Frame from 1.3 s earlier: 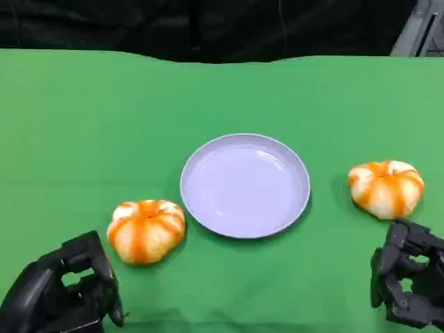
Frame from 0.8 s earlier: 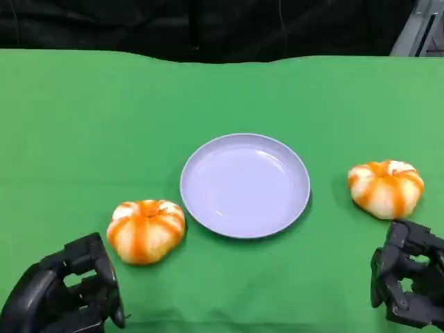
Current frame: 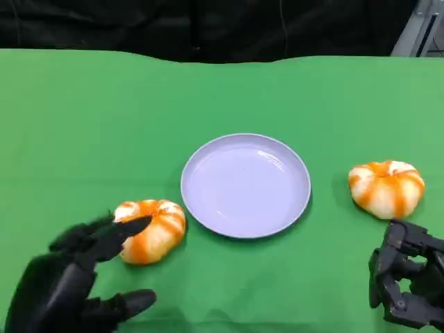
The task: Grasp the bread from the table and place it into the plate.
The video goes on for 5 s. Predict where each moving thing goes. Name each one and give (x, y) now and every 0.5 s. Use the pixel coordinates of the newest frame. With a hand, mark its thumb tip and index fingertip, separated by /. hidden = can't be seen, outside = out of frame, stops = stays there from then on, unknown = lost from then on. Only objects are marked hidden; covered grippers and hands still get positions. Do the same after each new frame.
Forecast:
orange striped bread bun: (146, 232) (146, 232) (146, 232) (144, 232) (162, 190) (180, 147) (207, 130) (234, 163) (238, 195) (237, 200) (238, 200)
left robot hand: (153, 296)/(151, 219) (157, 269)/(163, 189) (164, 275)/(169, 207) (157, 270)/(166, 210) (172, 227)/(181, 177) (188, 185)/(196, 145) (214, 164)/(222, 131) (237, 190)/(250, 159) (243, 206)/(261, 151) (250, 198)/(260, 115) (168, 247)/(175, 231)

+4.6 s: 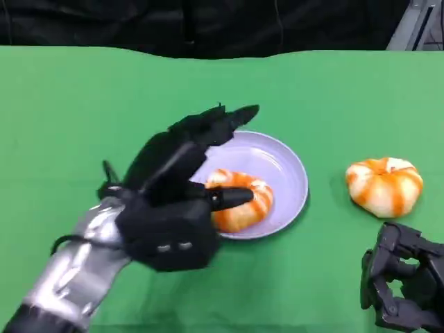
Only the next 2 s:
left robot hand: (252, 195)/(259, 108) (147, 260)/(154, 262) (95, 312)/(103, 332) (94, 297)/(105, 327) (83, 296)/(100, 322)
right robot hand: (375, 283)/(365, 307) (376, 281)/(366, 305) (384, 279)/(375, 303) stops

